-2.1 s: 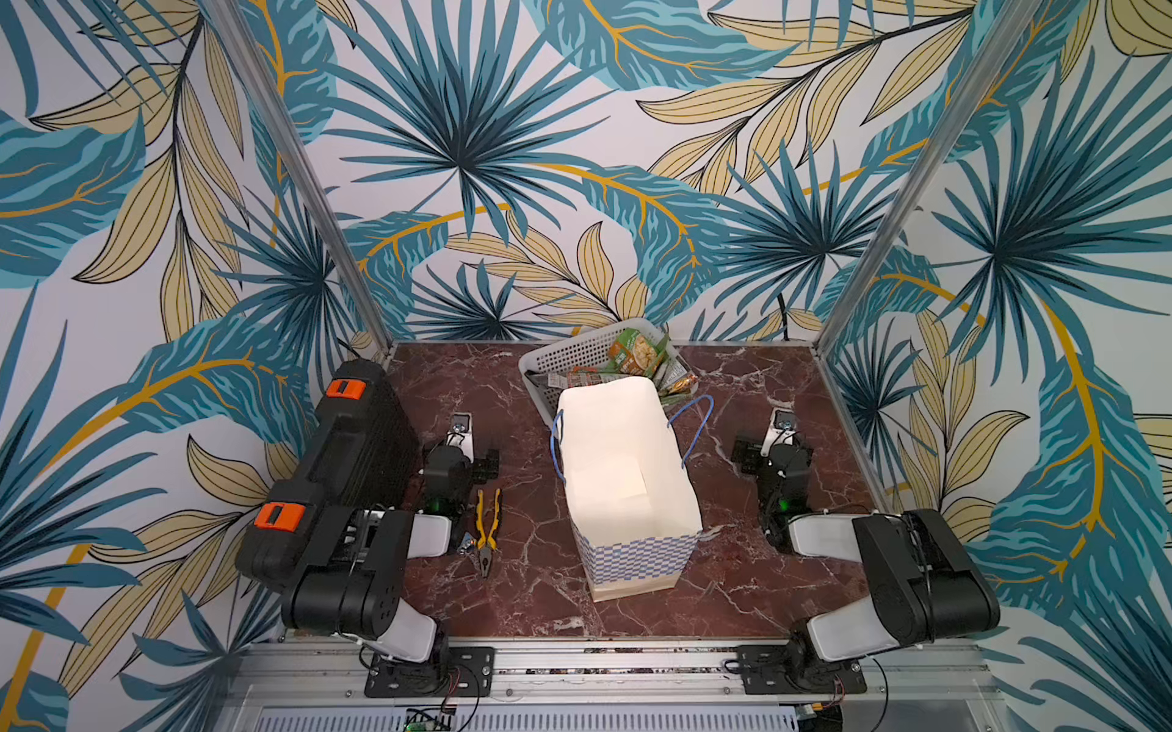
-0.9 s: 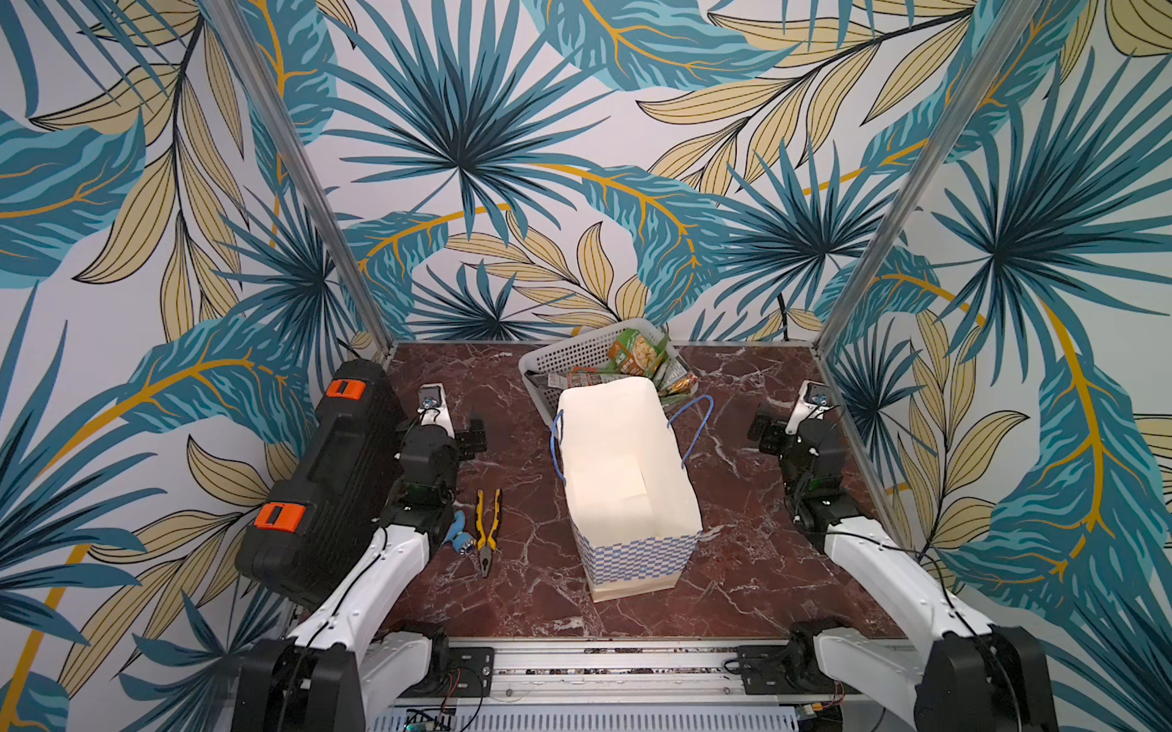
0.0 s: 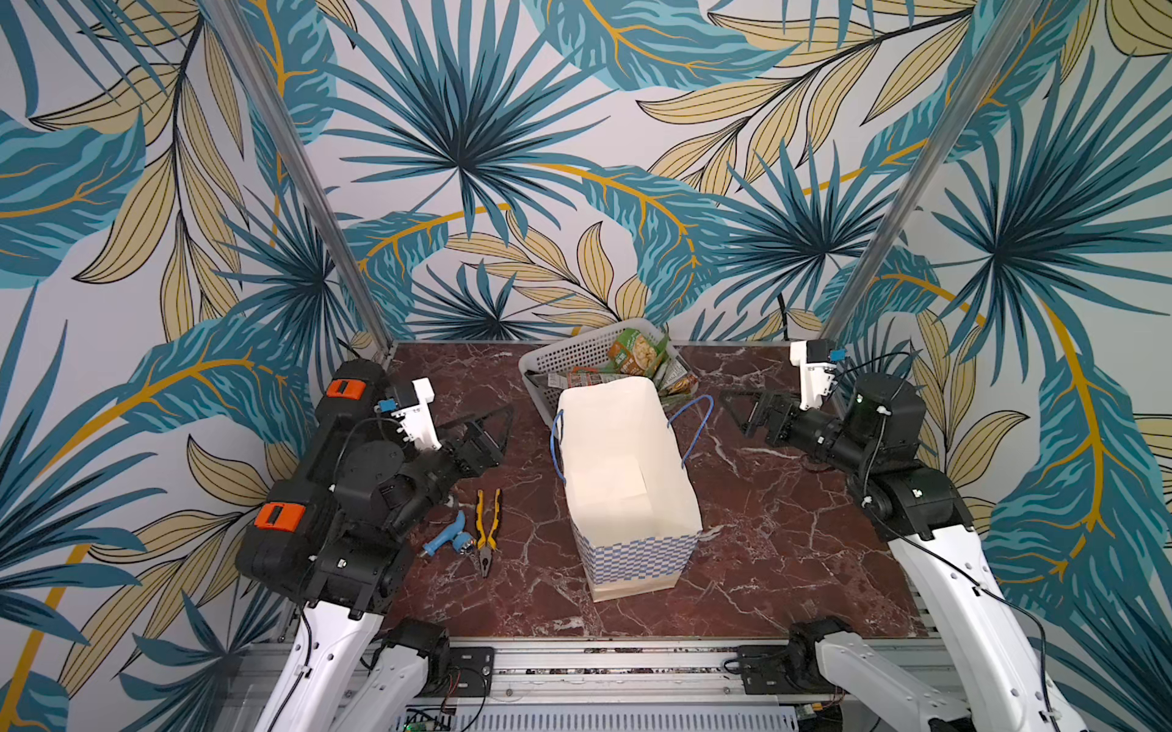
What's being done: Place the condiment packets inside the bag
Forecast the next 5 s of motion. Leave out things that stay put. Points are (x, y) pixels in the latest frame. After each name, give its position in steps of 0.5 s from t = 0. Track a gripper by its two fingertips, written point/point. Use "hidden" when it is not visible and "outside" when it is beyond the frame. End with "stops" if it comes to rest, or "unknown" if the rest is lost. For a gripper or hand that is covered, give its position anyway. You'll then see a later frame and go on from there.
checkered paper bag: (626, 487) (667, 476) (708, 466) (751, 460) (767, 463) (767, 463) (767, 463) (767, 463) (767, 463) (753, 451) (734, 436)
white plastic basket: (603, 384) (603, 384) (603, 384) (603, 384) (603, 384) (602, 385) (601, 387) (577, 414) (566, 428) stops
white and red packet: (593, 386) (593, 386) (593, 386) (593, 386) (593, 386) (592, 387) (585, 389) (559, 416) (546, 433) stops
dark green and red packet: hidden hidden hidden (623, 393) (623, 393) (622, 394) (621, 400) (597, 432) (587, 445) stops
left gripper: (480, 417)/(511, 408) (525, 400)/(556, 397) (570, 383)/(601, 386) (592, 376)/(620, 381) (565, 395)/(589, 399) (538, 409)/(559, 427) (534, 407)/(545, 419) (507, 434)/(516, 445) (491, 447)/(503, 458) (491, 441)/(511, 460) (494, 432)/(522, 461)
right gripper: (716, 392)/(755, 393) (738, 390)/(766, 389) (760, 387)/(777, 385) (791, 386)/(802, 382) (813, 395)/(828, 391) (799, 396)/(827, 401) (756, 420)/(786, 422) (756, 410)/(790, 413) (719, 396)/(750, 394) (706, 368)/(728, 366) (703, 337)/(714, 337)

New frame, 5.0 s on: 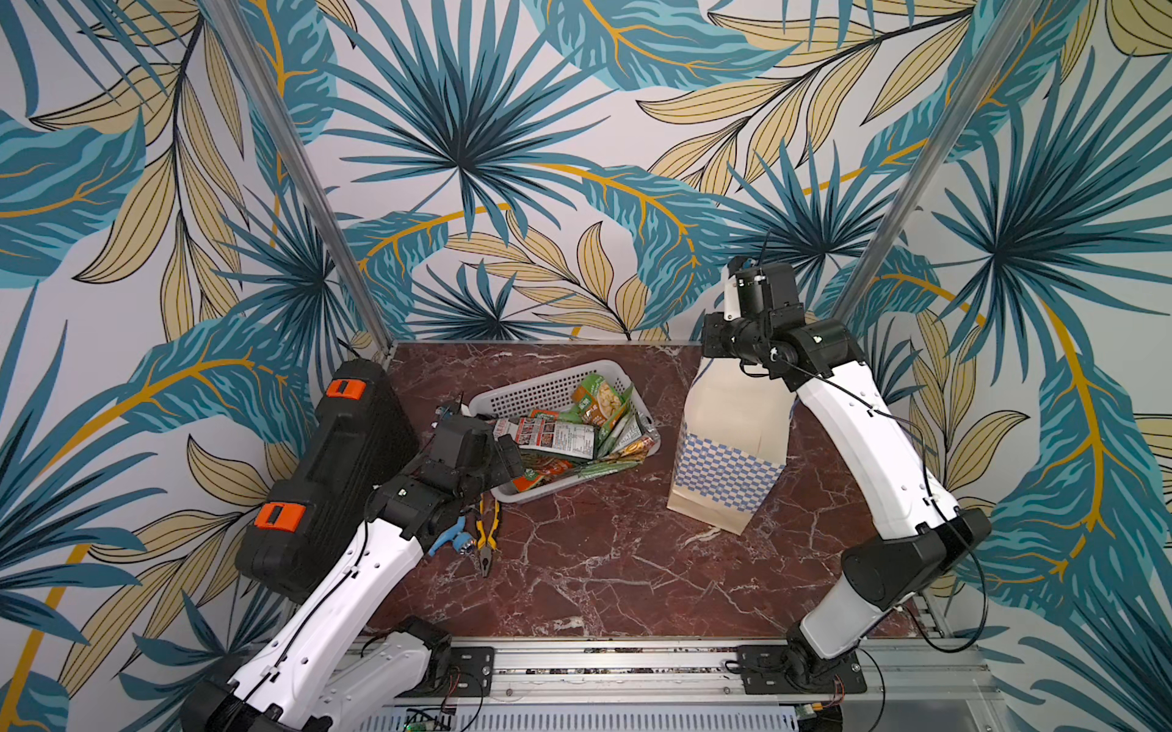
white and red packet: (544, 436) (544, 436) (544, 436) (546, 432) (548, 428) (552, 355) (646, 315) (711, 337) (776, 359) (753, 386) (759, 422)
left gripper: (494, 432)/(522, 461) (480, 406)/(504, 430) (487, 408)/(504, 428) (493, 403)/(504, 417) (498, 397)/(504, 406) (549, 312)/(556, 324) (634, 267)/(637, 280) (712, 282)/(715, 295) (791, 296)/(793, 309) (783, 336)/(788, 347) (767, 367)/(797, 368)
right gripper: (703, 337)/(714, 337) (694, 357)/(723, 357) (716, 395)/(747, 393) (733, 404)/(762, 405) (751, 412)/(776, 417) (796, 406)/(809, 418) (800, 386)/(809, 393) (811, 384)/(821, 387) (822, 382)/(833, 381) (815, 388)/(828, 383) (813, 391)/(830, 386)

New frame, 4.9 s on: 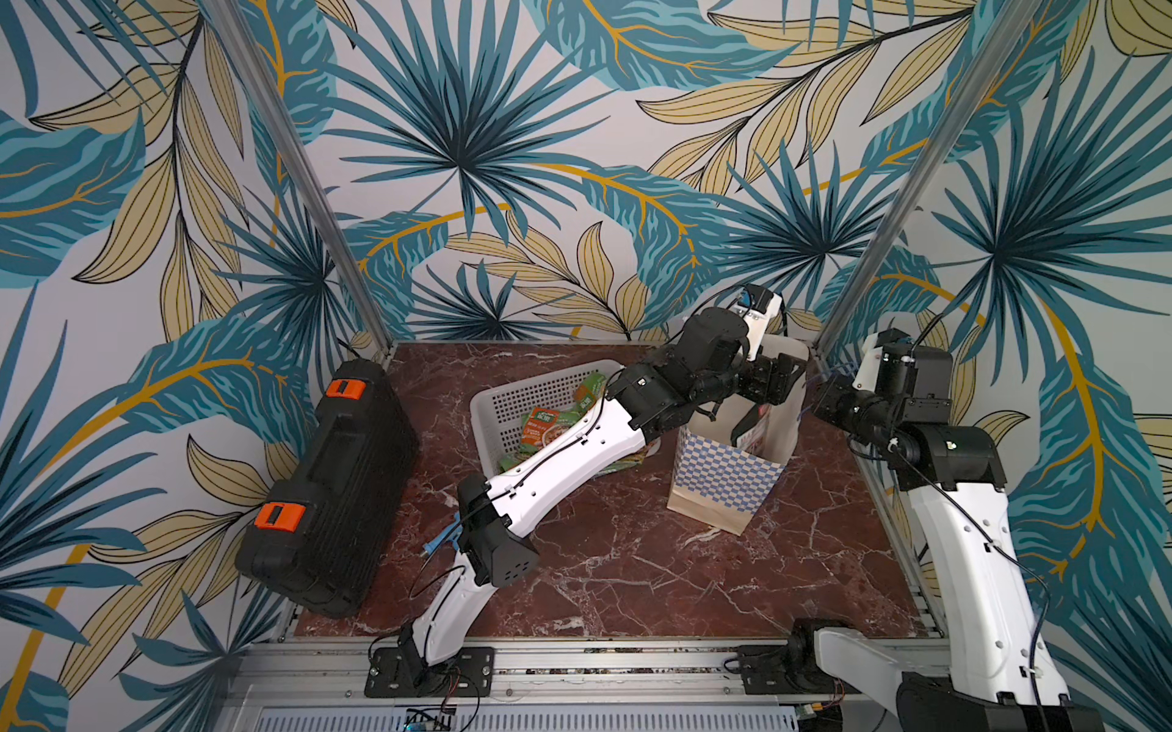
dark green and red packet: (586, 447) (586, 447) (586, 447) (586, 446) (588, 441) (598, 414) (621, 365) (672, 352) (759, 355) (757, 369) (749, 379)
left gripper: (776, 364)/(806, 366) (705, 382)/(738, 379) (629, 421)/(655, 426) (634, 420)/(651, 439) (632, 405)/(638, 414) (613, 380)/(619, 389) (614, 341)/(619, 352) (678, 288)/(681, 299) (766, 291)/(768, 300) (767, 308)/(768, 317) (757, 321)/(759, 330)
right gripper: (815, 392)/(830, 386) (804, 390)/(833, 384) (805, 394)/(836, 401) (795, 407)/(826, 412) (793, 410)/(824, 415) (793, 410)/(824, 415) (797, 408)/(826, 414) (805, 409)/(834, 415) (824, 414)/(848, 420) (831, 417)/(854, 421) (820, 407)/(845, 405)

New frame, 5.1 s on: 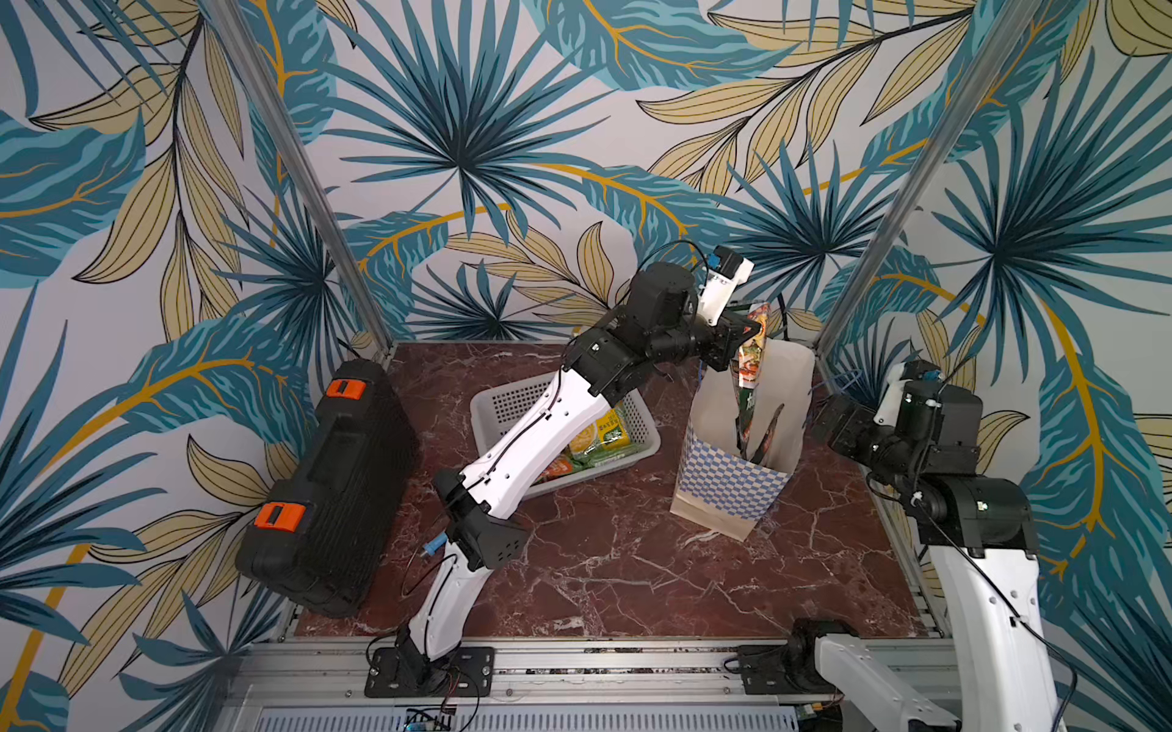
dark green and red packet: (749, 381) (742, 406) (747, 424) stops
light green packet: (595, 430) (595, 430) (595, 430) (595, 430) (595, 430) (595, 430) (597, 429) (605, 417) (634, 377) (697, 371) (766, 397)
left gripper: (756, 324)/(758, 333) (749, 350)/(774, 355) (692, 381)/(728, 382) (621, 412)/(655, 411) (596, 430)/(627, 434) (589, 440)/(616, 450) (599, 437)/(616, 447) (601, 429)/(609, 434) (608, 394)/(615, 400) (662, 389)/(668, 396) (728, 408)/(739, 416)
right gripper: (817, 404)/(842, 401) (810, 401)/(839, 399) (808, 405)/(837, 406) (802, 415)/(832, 419) (785, 439)/(817, 445) (775, 456)/(808, 463) (776, 461)/(809, 468) (778, 461)/(810, 468) (783, 459)/(814, 467) stops

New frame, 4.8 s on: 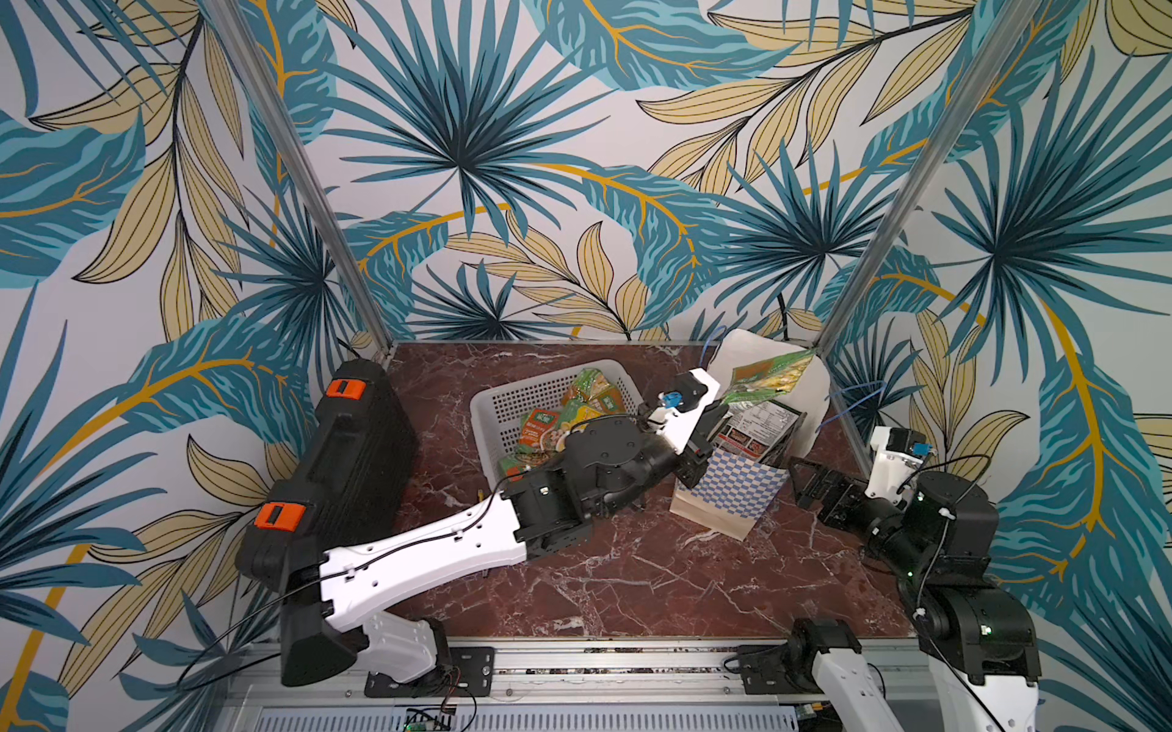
light green packet: (765, 381) (767, 423) (759, 423) (758, 423) hidden hidden hidden (758, 423) stops
yellow and green packet: (593, 436) (593, 436) (593, 436) (593, 436) (593, 436) (588, 438) (582, 442) (576, 445) (562, 445) stops
left gripper: (720, 404)/(727, 410) (740, 414)/(756, 425) (641, 420)/(672, 420) (549, 443)/(580, 441) (511, 442)/(542, 442) (499, 446)/(524, 447) (490, 452)/(508, 454) (482, 457)/(493, 461) stops
right gripper: (791, 459)/(822, 468) (784, 463)/(817, 470) (764, 452)/(797, 459) (735, 411)/(765, 416) (629, 401)/(660, 397) (600, 410)/(628, 410) (584, 422)/(608, 427) (570, 432)/(590, 443) stops

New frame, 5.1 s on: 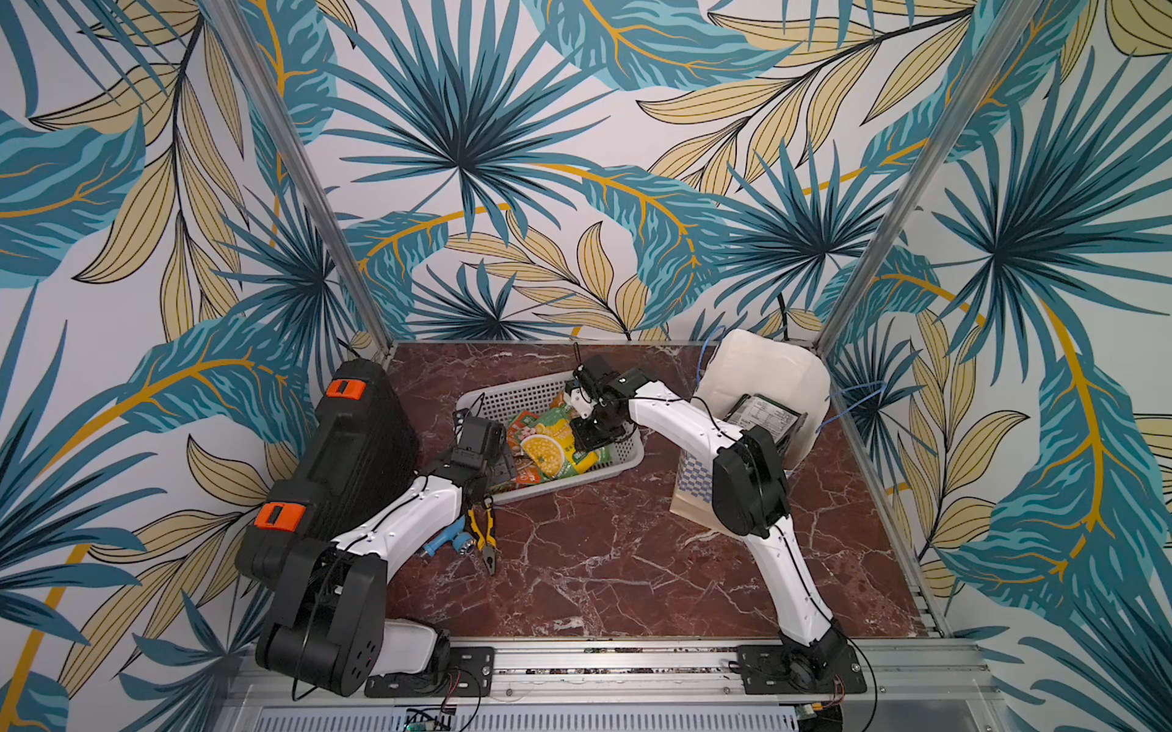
yellow and green packet: (560, 445) (546, 419) (588, 361) (717, 352) (771, 366) (757, 412) (752, 422) stops
green and orange packet: hidden (584, 439) (588, 437) (588, 437) (588, 437) (588, 437) (588, 437) (593, 436) (603, 432) stops
left gripper: (483, 456)/(494, 459) (489, 456)/(500, 459) (491, 439)/(524, 439) (489, 441)/(522, 439) (513, 444)/(544, 444) (531, 434)/(559, 438) (551, 419)/(568, 437) (563, 410)/(577, 430) (572, 403)/(587, 417) stops
right gripper: (575, 436)/(588, 445) (575, 412)/(582, 419) (617, 377)/(624, 384) (737, 383)/(744, 389) (775, 403)/(784, 406) (742, 406)/(767, 408) (727, 423)/(757, 427) (723, 436)/(755, 440) (723, 444)/(755, 449) stops

